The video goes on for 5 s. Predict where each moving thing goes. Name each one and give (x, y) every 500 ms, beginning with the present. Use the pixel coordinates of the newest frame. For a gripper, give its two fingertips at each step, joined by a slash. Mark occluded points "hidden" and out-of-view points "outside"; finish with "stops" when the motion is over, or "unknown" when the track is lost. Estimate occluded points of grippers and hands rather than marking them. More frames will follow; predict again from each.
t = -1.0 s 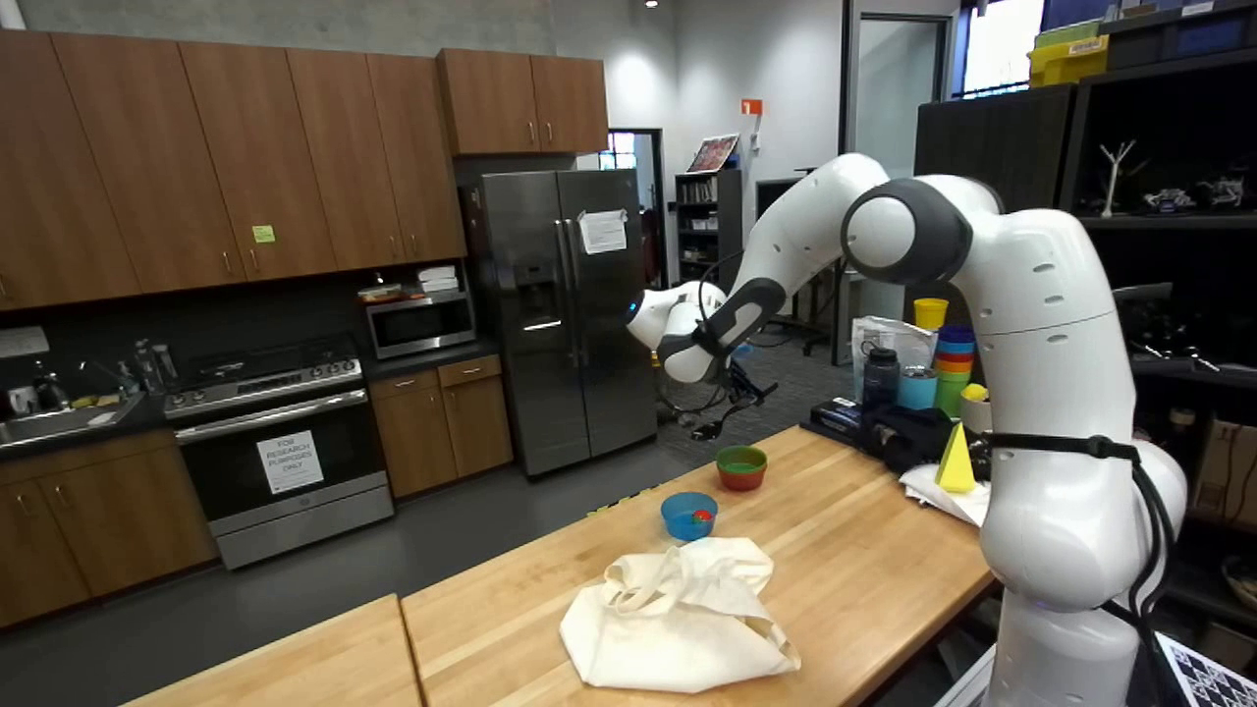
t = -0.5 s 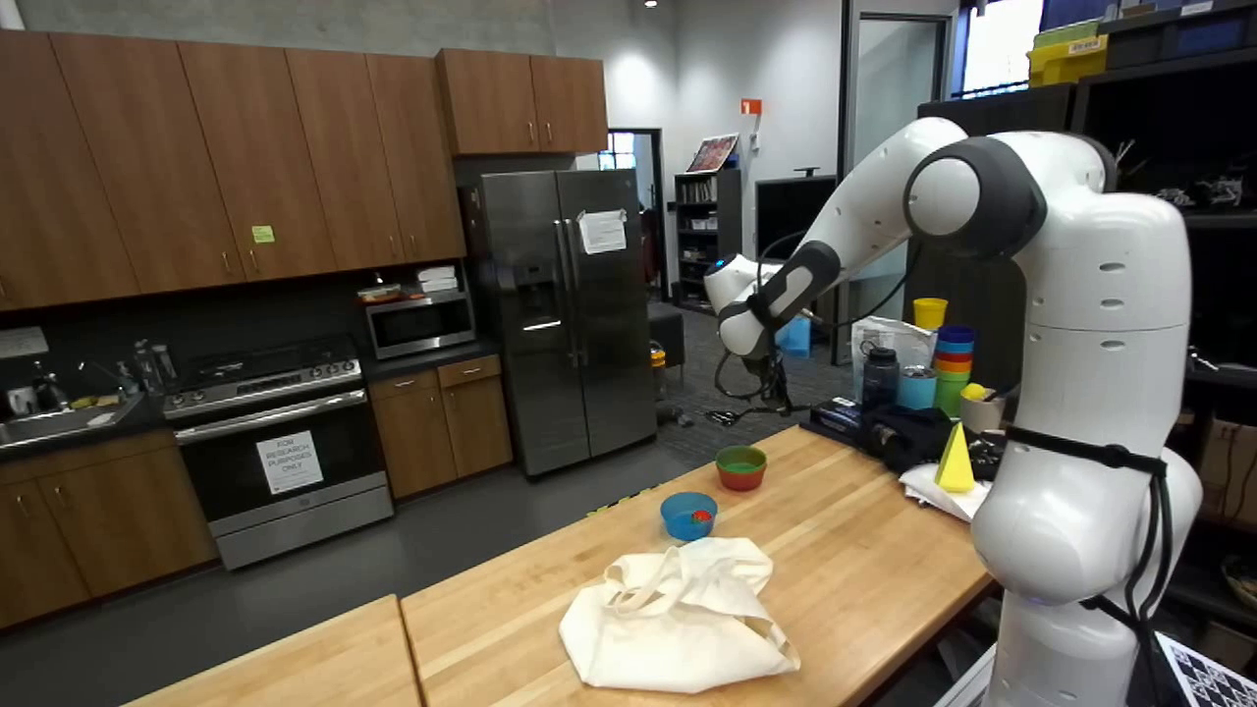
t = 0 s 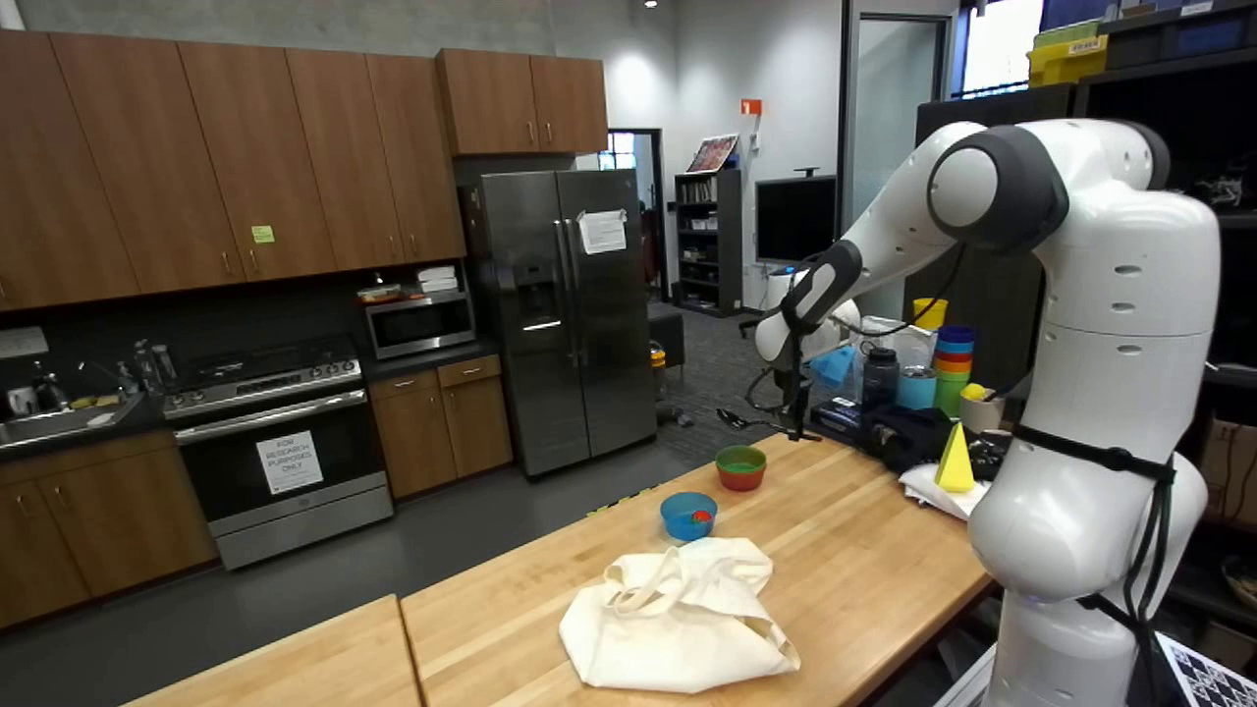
black slotted spoon: (768, 426) (785, 437) (811, 446) (815, 448) (815, 449) (814, 450) (819, 451) (841, 458) (864, 464) stops
gripper: (797, 433)/(794, 439) (814, 448)/(810, 453) (840, 458)/(835, 463) (845, 460)/(840, 465) (845, 460)/(840, 465) (843, 460)/(838, 466) (845, 461)/(839, 466) (871, 470)/(865, 475) (897, 476)/(891, 481) (900, 476)/(894, 481) (895, 487)/(889, 491)

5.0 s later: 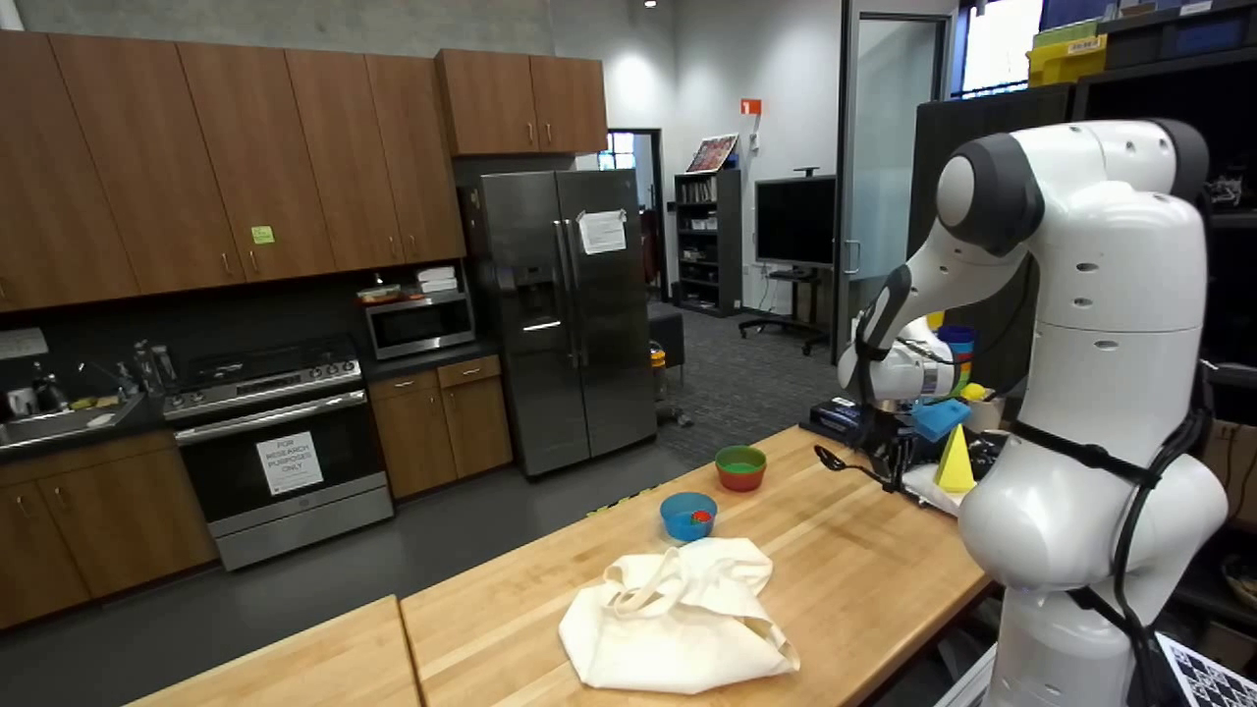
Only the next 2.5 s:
black slotted spoon: (864, 473) (861, 495) (858, 517) stops
gripper: (895, 487)/(889, 491) (881, 512)/(874, 516) (885, 532)/(875, 538) (887, 517)/(862, 533) (870, 491)/(842, 512) (839, 474)/(815, 494)

